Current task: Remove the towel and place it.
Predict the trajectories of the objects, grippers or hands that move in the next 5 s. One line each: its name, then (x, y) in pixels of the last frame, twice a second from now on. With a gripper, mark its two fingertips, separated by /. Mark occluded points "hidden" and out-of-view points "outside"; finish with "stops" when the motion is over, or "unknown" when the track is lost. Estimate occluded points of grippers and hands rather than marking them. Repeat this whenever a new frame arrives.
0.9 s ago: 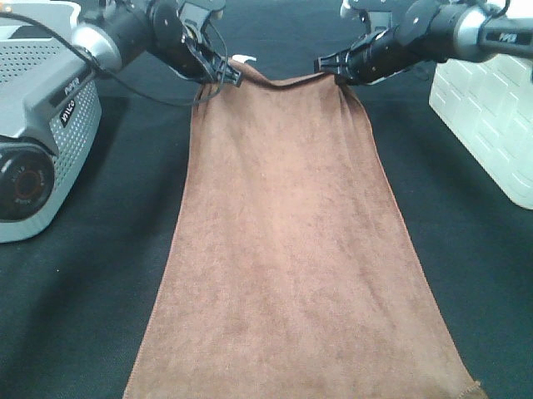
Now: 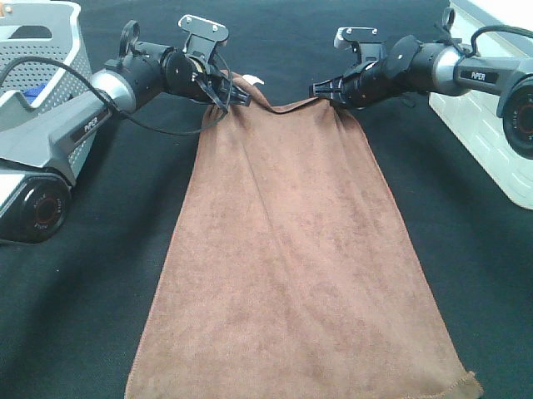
left gripper: (244, 98)/(238, 104) (243, 94)/(237, 100) (228, 80)/(222, 88) (228, 81)/(222, 90) (228, 81)/(222, 90) (228, 81)/(222, 90) (229, 73)/(222, 83) (227, 67)/(220, 82) (215, 74)/(177, 102) (230, 50)/(189, 67) outside
right gripper: (325, 96)/(331, 103) (325, 96)/(332, 103) (329, 94)/(334, 101) (328, 100)/(334, 108) (336, 101)/(341, 108) (347, 99)/(352, 105) (351, 79)/(359, 89) (347, 91)/(356, 101) (342, 87)/(376, 94) (341, 82)/(378, 88) outside

